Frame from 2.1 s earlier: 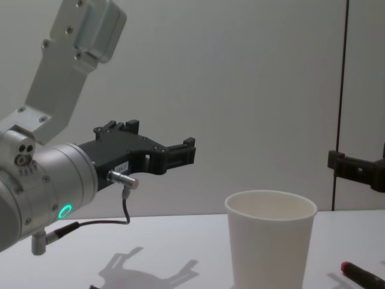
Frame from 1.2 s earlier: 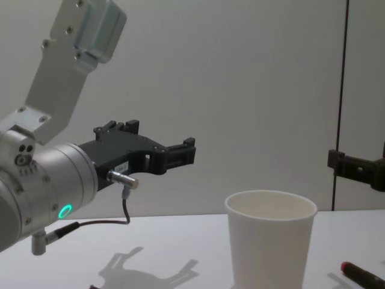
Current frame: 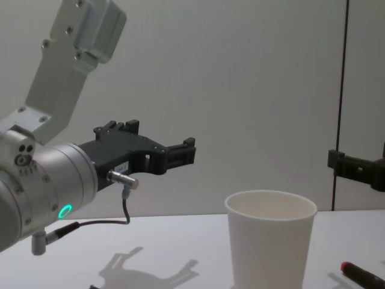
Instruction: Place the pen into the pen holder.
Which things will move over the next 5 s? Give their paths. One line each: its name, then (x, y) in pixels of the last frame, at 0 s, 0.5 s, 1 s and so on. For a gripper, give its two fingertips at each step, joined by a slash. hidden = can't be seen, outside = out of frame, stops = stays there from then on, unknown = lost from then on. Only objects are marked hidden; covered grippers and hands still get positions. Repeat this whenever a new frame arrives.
right gripper: (332, 158)/(384, 150) (330, 159)/(384, 150) (321, 179)/(375, 164) (334, 196)/(380, 181) (346, 214)/(384, 198) (346, 233)/(384, 216) (345, 253)/(384, 234) (340, 265)/(384, 245) (334, 276)/(384, 255) (330, 284)/(383, 263) (331, 285)/(382, 265)

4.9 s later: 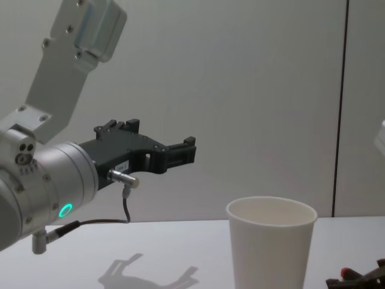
right gripper: (331, 285)/(382, 265) (332, 285)/(380, 266) (335, 283)/(379, 268) (338, 282)/(377, 270) (339, 281)/(382, 270) (338, 281)/(384, 270) (338, 282)/(384, 271) (339, 282)/(380, 272) (341, 282)/(377, 272) (344, 282)/(375, 273) (348, 281)/(373, 273)

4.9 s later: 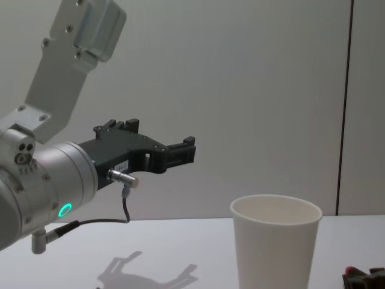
black marker pen with red ends: (376, 284) (376, 284) (376, 287) (377, 288) (378, 280) (372, 194) (365, 91) hidden (378, 0) (353, 40) (311, 106)
right gripper: (346, 281)/(374, 273) (351, 283)/(372, 274) (355, 285)/(372, 277) (356, 285)/(371, 278) (351, 264)/(363, 257) (332, 173)/(344, 166) (316, 65)/(328, 59) outside outside outside (262, 81)/(280, 75)

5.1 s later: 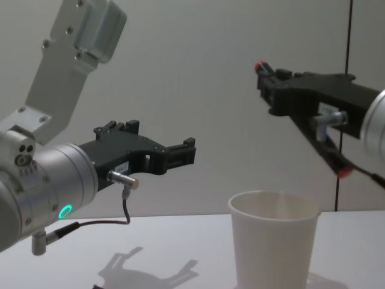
black marker pen with red ends: (303, 119) (284, 119) (266, 119) (260, 156) (265, 232) (262, 231) stops
right gripper: (262, 81)/(280, 75) (247, 80)/(266, 74) (232, 79)/(251, 72) (225, 85)/(248, 80) (208, 89)/(259, 80) (202, 90)/(268, 78) (275, 75)/(337, 60) outside outside (333, 158)/(384, 150) (332, 158)/(384, 150)

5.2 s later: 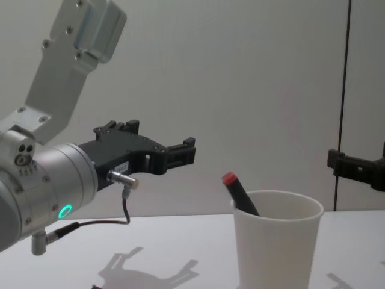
left gripper: (134, 127)/(191, 146) (134, 127)/(191, 146) (134, 127)/(191, 146) (134, 127)/(191, 146) (134, 127)/(191, 146) (134, 127)/(191, 146) (134, 127)/(191, 146) (134, 127)/(191, 146) (134, 127)/(191, 146) (133, 127)/(189, 146) (122, 134)/(180, 151)

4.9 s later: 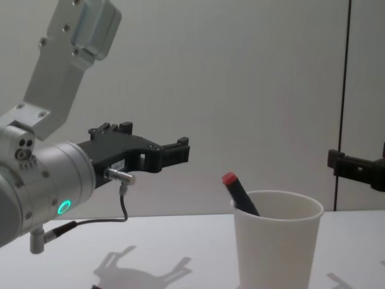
left gripper: (128, 128)/(185, 146) (101, 160)/(164, 175) (77, 190)/(148, 205) (67, 205)/(140, 219) (60, 229)/(136, 244) (53, 254)/(131, 269) (48, 272)/(129, 287) (55, 263)/(134, 279) (63, 257)/(140, 275) (71, 256)/(146, 278) (72, 270)/(146, 288)

